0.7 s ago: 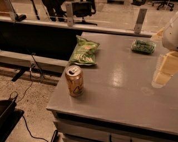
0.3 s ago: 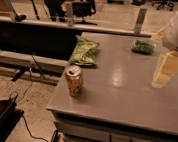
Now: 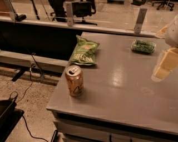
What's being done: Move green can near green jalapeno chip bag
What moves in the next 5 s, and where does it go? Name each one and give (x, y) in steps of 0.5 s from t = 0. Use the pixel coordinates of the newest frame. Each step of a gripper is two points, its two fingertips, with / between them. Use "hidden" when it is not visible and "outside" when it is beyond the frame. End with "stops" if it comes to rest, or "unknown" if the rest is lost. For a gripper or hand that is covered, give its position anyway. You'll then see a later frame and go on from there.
green can: (144, 47) (144, 47) (144, 47) (144, 47) (144, 47) (144, 47) (142, 47) (140, 47) (138, 47) (131, 43) (120, 44)
robot gripper: (156, 80)/(155, 35) (155, 63)/(160, 23) (151, 51)/(158, 16) (147, 47)/(154, 16) (143, 49)/(150, 22) (143, 53)/(151, 27) (143, 55)/(150, 32) (143, 56)/(147, 38) (143, 57)/(145, 45) (138, 53)/(138, 40) (129, 53)/(127, 39)

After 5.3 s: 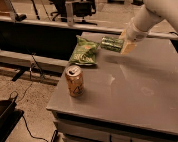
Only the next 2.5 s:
green can: (113, 44) (109, 50) (108, 55) (107, 58) stops
robot gripper: (123, 54)/(119, 39) (119, 59)/(115, 45) (118, 64)/(112, 48) (120, 67)/(112, 48) (127, 67)/(117, 42) (134, 67)/(121, 36)

